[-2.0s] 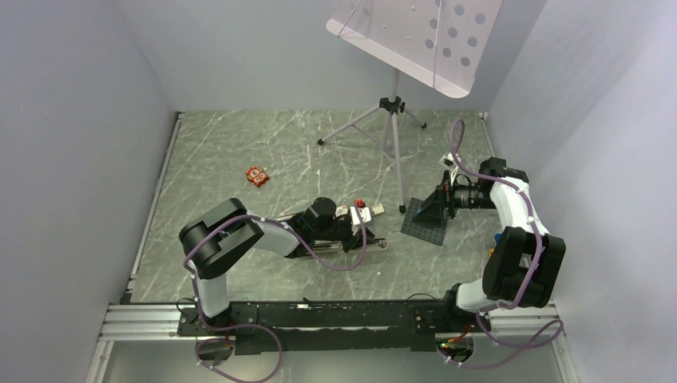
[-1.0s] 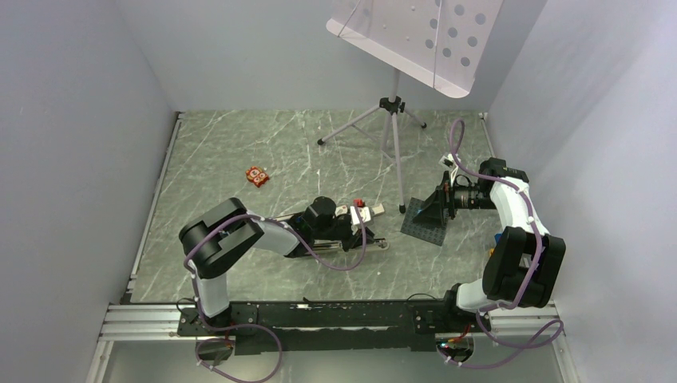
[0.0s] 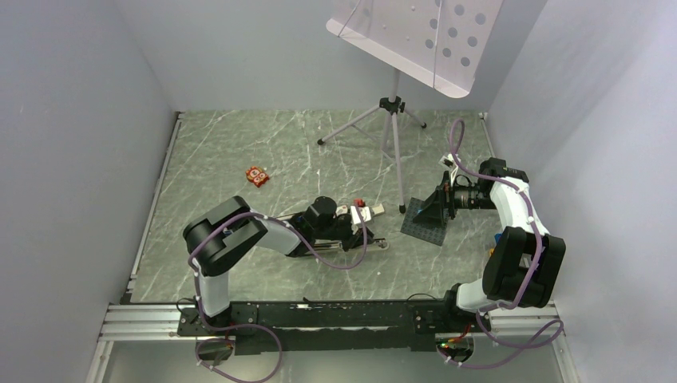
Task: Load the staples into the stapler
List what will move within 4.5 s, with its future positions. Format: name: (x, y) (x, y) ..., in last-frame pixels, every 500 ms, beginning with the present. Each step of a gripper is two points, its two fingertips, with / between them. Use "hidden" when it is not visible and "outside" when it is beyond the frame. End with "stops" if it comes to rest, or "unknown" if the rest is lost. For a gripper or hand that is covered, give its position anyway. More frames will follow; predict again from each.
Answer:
robot's left gripper: (374, 237)/(375, 240) (377, 237)/(378, 240) (378, 237)/(378, 240) (376, 236)/(377, 243) (374, 234)/(376, 245) (373, 226)/(376, 238) (356, 189)/(365, 203) (323, 145)/(347, 163) (357, 163)/(369, 190) (323, 168)/(343, 193)
robot's right gripper: (413, 219)/(421, 206) (413, 219)/(421, 206) (413, 219)/(421, 207) (413, 219)/(421, 207) (413, 219)/(421, 207) (413, 219)/(421, 207) (414, 230)/(422, 211) (398, 230)/(396, 210) (375, 235)/(370, 223) (367, 244)/(364, 235)

